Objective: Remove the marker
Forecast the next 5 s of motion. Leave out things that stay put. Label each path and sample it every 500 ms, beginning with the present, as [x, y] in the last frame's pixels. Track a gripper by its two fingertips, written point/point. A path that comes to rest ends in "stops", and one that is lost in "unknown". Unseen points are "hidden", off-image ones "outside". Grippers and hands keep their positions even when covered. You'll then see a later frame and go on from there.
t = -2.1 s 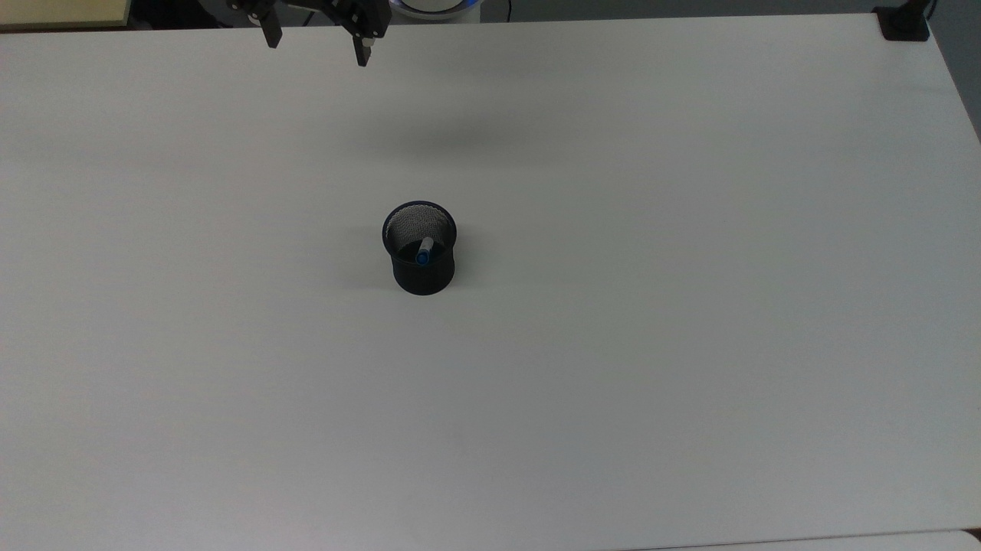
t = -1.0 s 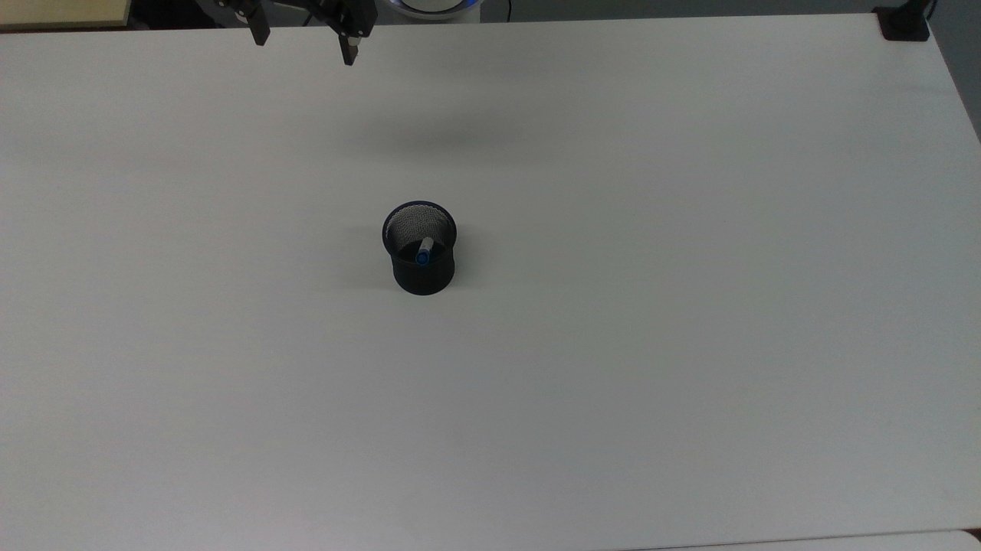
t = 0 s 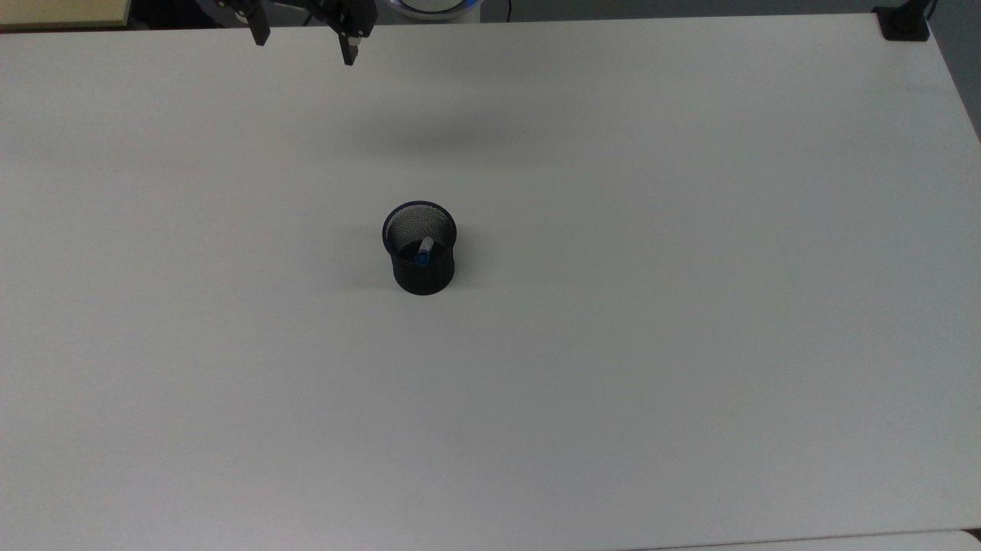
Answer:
gripper: [270, 44]/[349, 60] [271, 44]/[349, 61] [280, 51]/[359, 67] [346, 98]/[422, 108] [399, 148]/[471, 153] [396, 207]/[469, 212] [396, 242]/[463, 247] [408, 256]/[448, 260] [403, 264]/[441, 269] [406, 265]/[424, 268] [375, 249]/[391, 252]

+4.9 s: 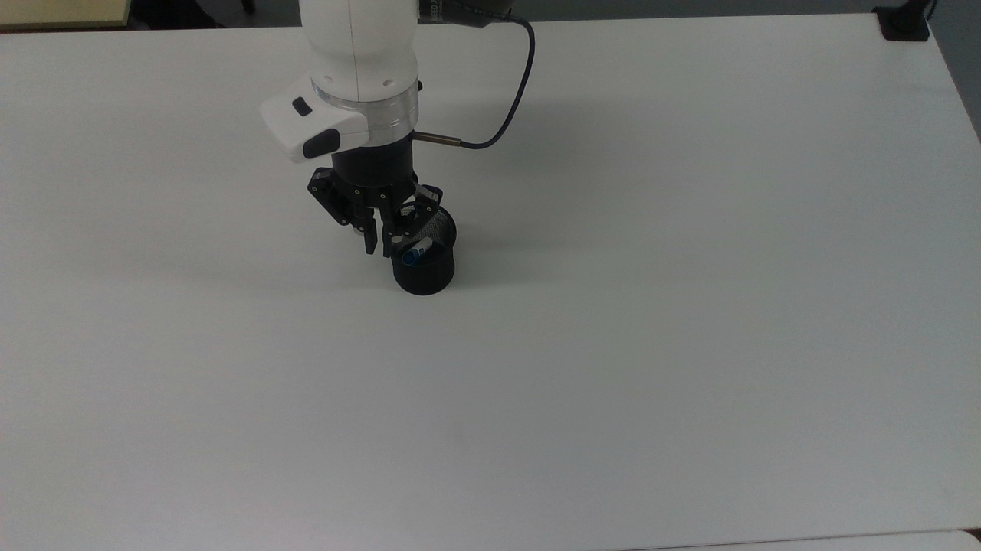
blue-capped marker: [417, 251] [417, 251] [420, 251] [417, 248] [403, 233] [382, 215] [392, 177] [435, 136] [457, 119] hidden [487, 165]
gripper: [374, 250]/[390, 253] [403, 261]/[428, 264] [412, 266]/[426, 268] [409, 264]/[422, 266] [392, 247]/[406, 249] [350, 231]/[364, 235] [351, 182]/[364, 185] [421, 143]/[434, 143] [470, 155]/[483, 154] [497, 178]/[508, 177] [504, 198]/[515, 197]

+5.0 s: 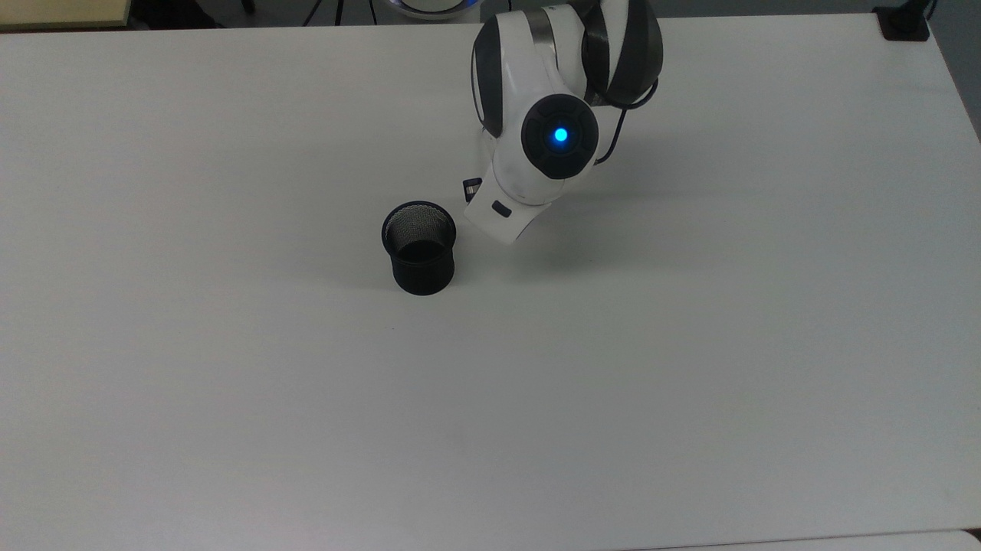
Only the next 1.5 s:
gripper: [504, 200]/[516, 198] [502, 211]/[523, 208] [475, 209]/[536, 203] [407, 161]/[483, 163]

